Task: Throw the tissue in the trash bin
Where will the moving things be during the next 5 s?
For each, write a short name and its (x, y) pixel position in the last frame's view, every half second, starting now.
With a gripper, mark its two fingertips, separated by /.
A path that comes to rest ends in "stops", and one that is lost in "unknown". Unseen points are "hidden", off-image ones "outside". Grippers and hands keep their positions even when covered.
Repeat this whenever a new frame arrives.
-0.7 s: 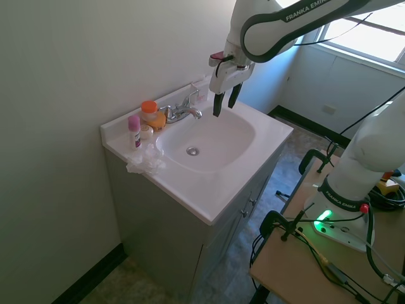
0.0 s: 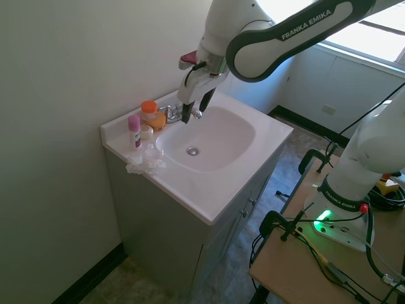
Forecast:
crumpled white tissue: (146, 161) (146, 161) (146, 162) (147, 161) (153, 158) (169, 135) (188, 105) (249, 80) (264, 85) hidden hidden
gripper: (206, 107)/(191, 117) (170, 134)/(152, 148) (165, 145)/(148, 159) (165, 148)/(147, 161) (162, 148)/(154, 154) (159, 150)/(158, 151) (184, 102)/(184, 102) (264, 74)/(264, 74) (272, 78)/(272, 78) (258, 105)/(258, 105) (254, 116)/(254, 116)

